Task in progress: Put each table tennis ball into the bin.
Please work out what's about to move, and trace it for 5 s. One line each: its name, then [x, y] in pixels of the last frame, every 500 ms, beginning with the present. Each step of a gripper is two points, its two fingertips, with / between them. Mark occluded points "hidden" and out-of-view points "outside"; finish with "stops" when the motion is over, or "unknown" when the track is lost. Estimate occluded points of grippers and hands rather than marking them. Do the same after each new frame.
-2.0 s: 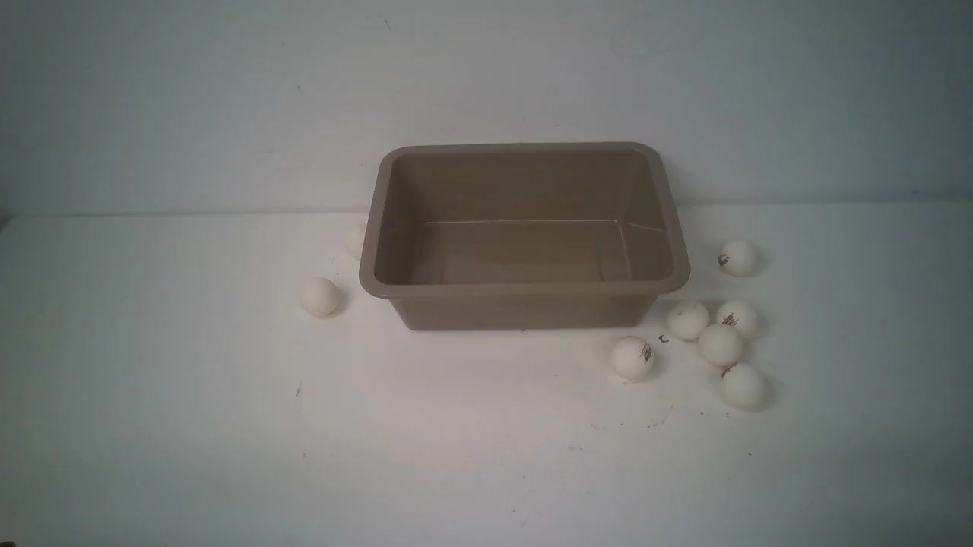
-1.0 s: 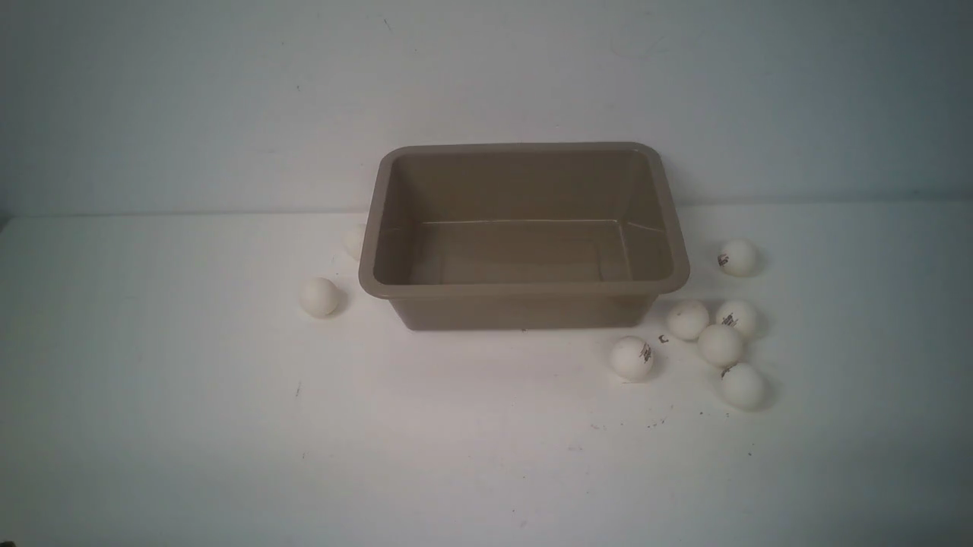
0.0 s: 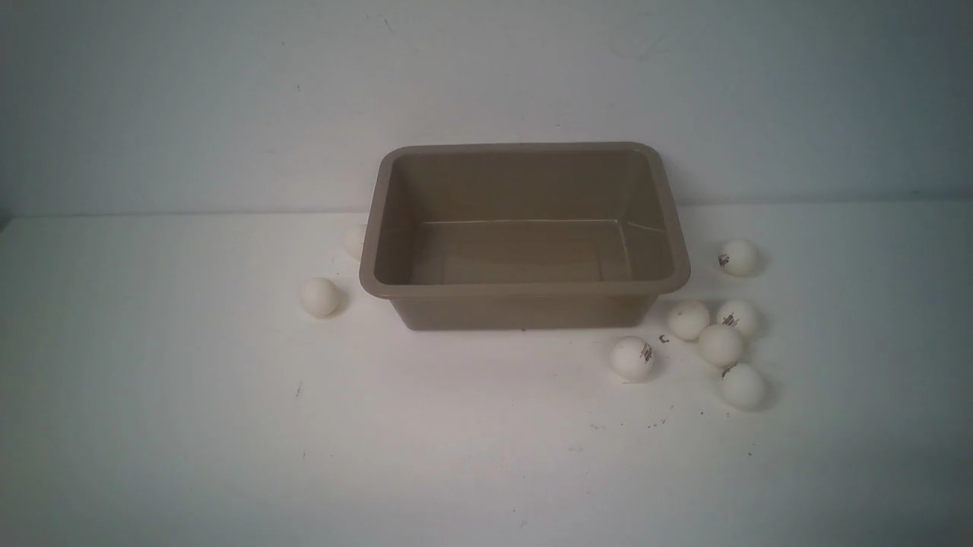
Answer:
white table tennis ball: [739, 257] [739, 257] [739, 257] [739, 257] [739, 257] [739, 257] [739, 257] [741, 258] [735, 208] [637, 165] [567, 221]
robot's left gripper: outside outside [105, 485]/[105, 485] [50, 434]/[50, 434] [224, 285]/[224, 285] [268, 254]/[268, 254] [276, 255]/[276, 255] [267, 253]/[267, 253] [257, 251]/[257, 251] stops
robot's right gripper: outside outside outside outside outside [765, 228]/[786, 225] [722, 214]/[768, 206] [712, 255]/[756, 247] [716, 245]/[748, 239] [584, 174]/[615, 165] [623, 163]/[663, 146]

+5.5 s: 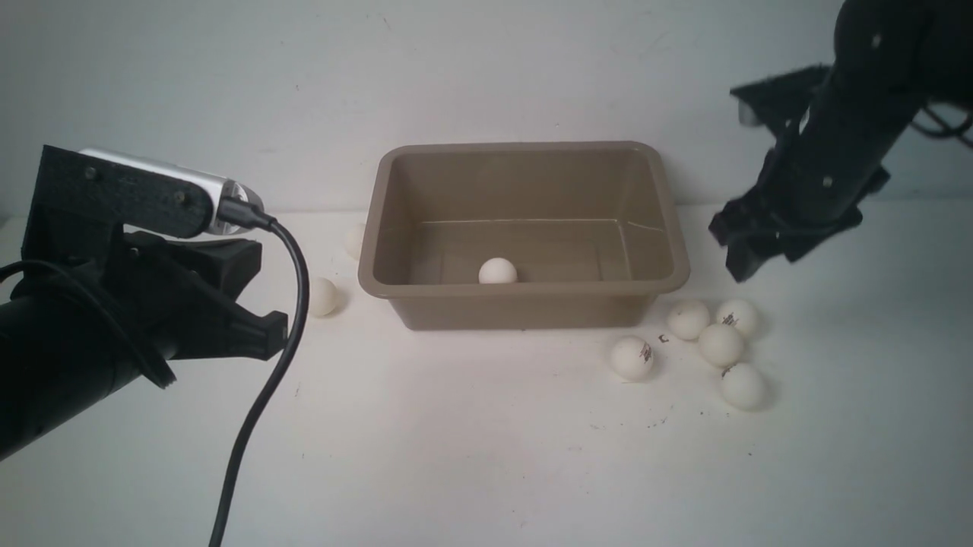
white table tennis ball: [497, 277] [480, 284] [482, 281] [497, 278] [514, 275] [520, 274] stops
white table tennis ball: [737, 319] [737, 319] [737, 319] [739, 318] [736, 315] [665, 255] [615, 260] hidden hidden hidden [555, 296]
robot's right gripper: [735, 271]/[778, 255] [724, 300]/[766, 283] [728, 315]/[768, 299] [727, 314]/[766, 298] [720, 324]/[753, 311] [668, 161]/[704, 150] [589, 250]/[625, 237] [668, 183]/[687, 172] [747, 245]/[766, 237] [755, 369]/[776, 361] [730, 371]/[764, 352]

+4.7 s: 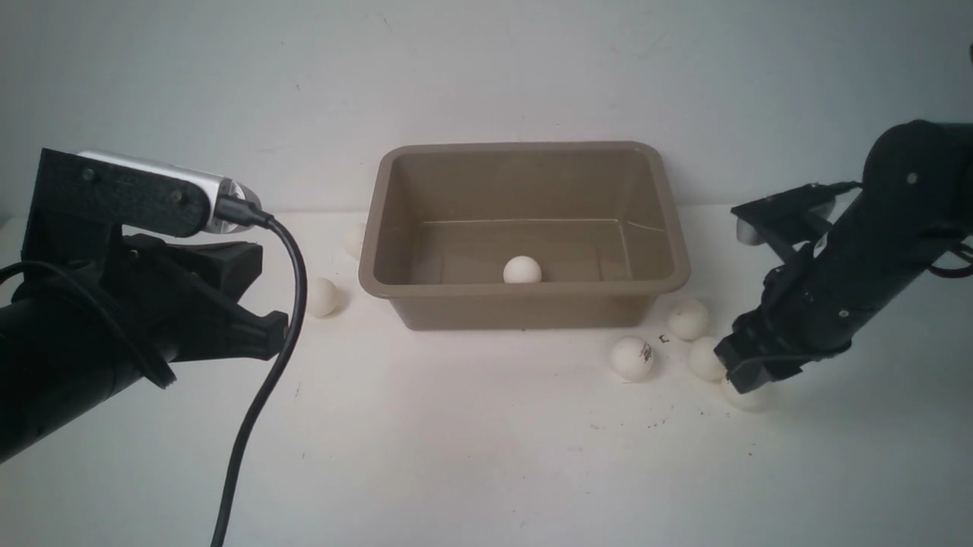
white table tennis ball: [745, 386] [745, 386] hidden hidden hidden hidden [617, 266] [597, 252] [578, 238] [558, 223] [545, 223]
robot's right gripper: [741, 383]/[766, 372] [728, 385]/[764, 365] [720, 399]/[755, 379] [742, 408]/[774, 388] [696, 176]/[733, 158] [581, 244]/[611, 228] [613, 232]/[651, 209] [636, 268]/[675, 246] [692, 338]/[727, 315] [682, 357]/[717, 336] [684, 358]/[718, 336]

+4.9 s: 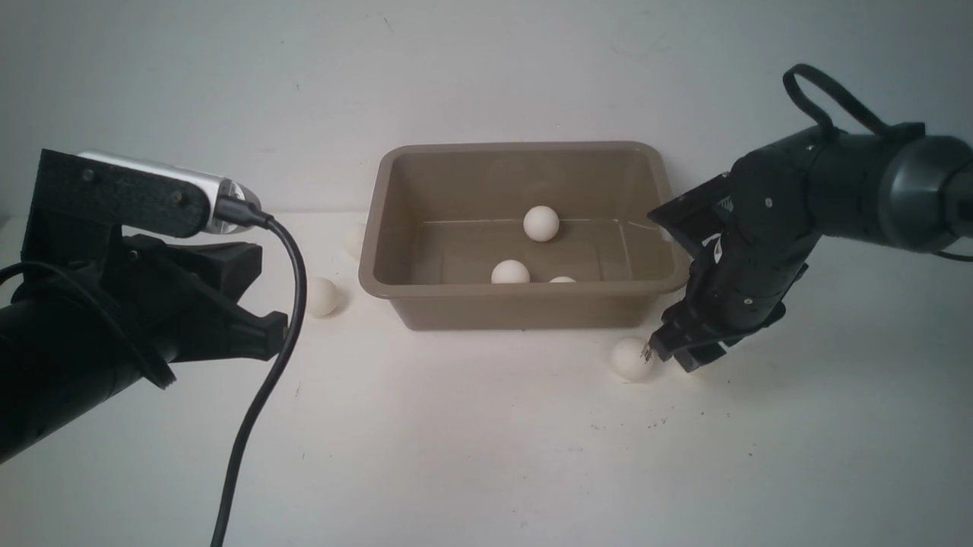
white table tennis ball: [541, 223] [557, 223] [570, 223] [566, 223] [556, 223] [555, 223] [560, 222] [564, 222] [560, 223] stops
white table tennis ball: [695, 352] [695, 352] [695, 352] hidden hidden hidden hidden [618, 261] [614, 237] [610, 216] [610, 216]
robot's right gripper: [686, 360]/[720, 338] [678, 350]/[712, 329] [676, 365]/[708, 344] [680, 372]/[711, 351] [675, 246]/[712, 225] [600, 237]/[631, 219] [623, 197]/[656, 173] [764, 186]/[800, 168] [734, 299]/[756, 278] [716, 307]/[732, 279] [692, 321]/[705, 292]

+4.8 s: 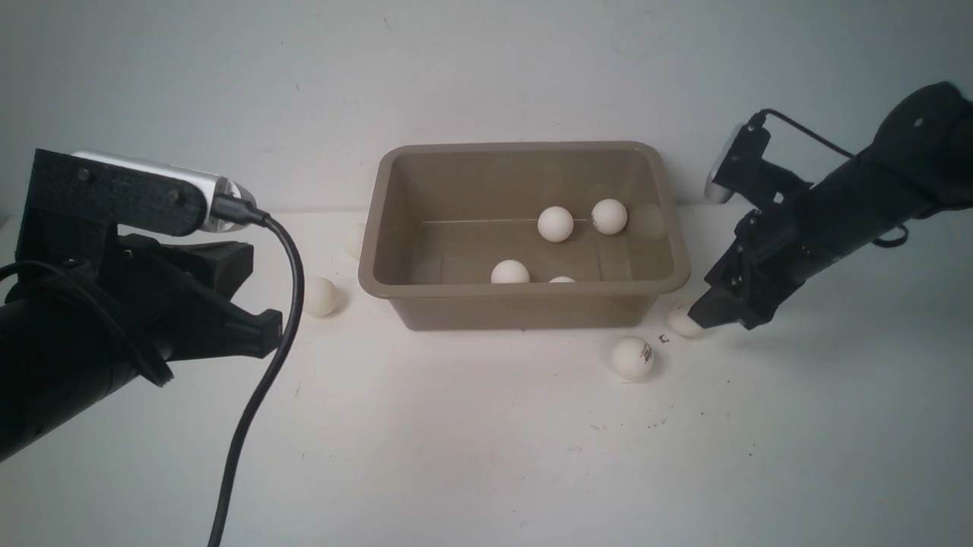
white table tennis ball: [610, 216] [610, 216] [610, 216] [589, 216] [579, 217] stops
white table tennis ball: [689, 316] [689, 316] hidden [733, 266] [655, 180] [609, 194] [585, 180] [607, 213] [602, 242] [582, 267] [555, 242]
robot's right gripper: [695, 317]/[708, 288] [686, 325]/[701, 297] [657, 334]/[671, 306] [681, 329]/[696, 303] [658, 181]/[677, 150] [591, 221]/[611, 192] [565, 196]/[592, 172] [589, 228]/[615, 206] [587, 235]/[614, 210] [594, 228]/[628, 198] [664, 248]/[705, 224]

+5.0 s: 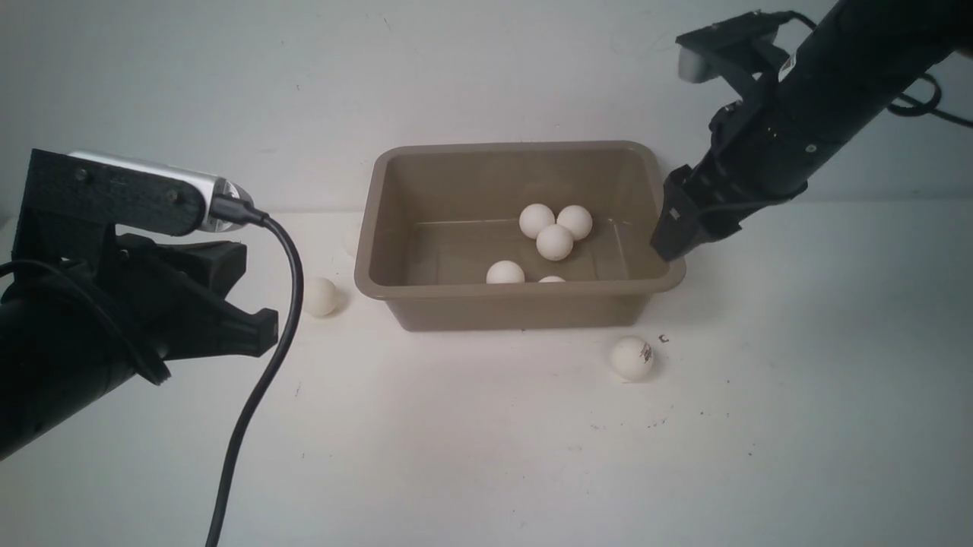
white table tennis ball: [555, 242] [547, 245] [546, 248] [546, 248] [543, 246] [538, 246] stops
white table tennis ball: [632, 359] [632, 359] [632, 359] [632, 359] [632, 359] [631, 360] [631, 360] [631, 360] [620, 361] [584, 314] [537, 235]
robot's left gripper: [237, 252]/[237, 252] [255, 253]/[255, 253] [263, 254]/[263, 254] stops
robot's right gripper: [664, 248]/[705, 224] [671, 336]/[718, 321] [623, 345]/[669, 328] [607, 347]/[652, 325] [609, 360]/[652, 339] [613, 360]/[646, 344] [614, 363]/[643, 348] [615, 365]/[644, 350] [602, 358]/[630, 340] [576, 385]/[603, 363] [527, 262]/[557, 237]

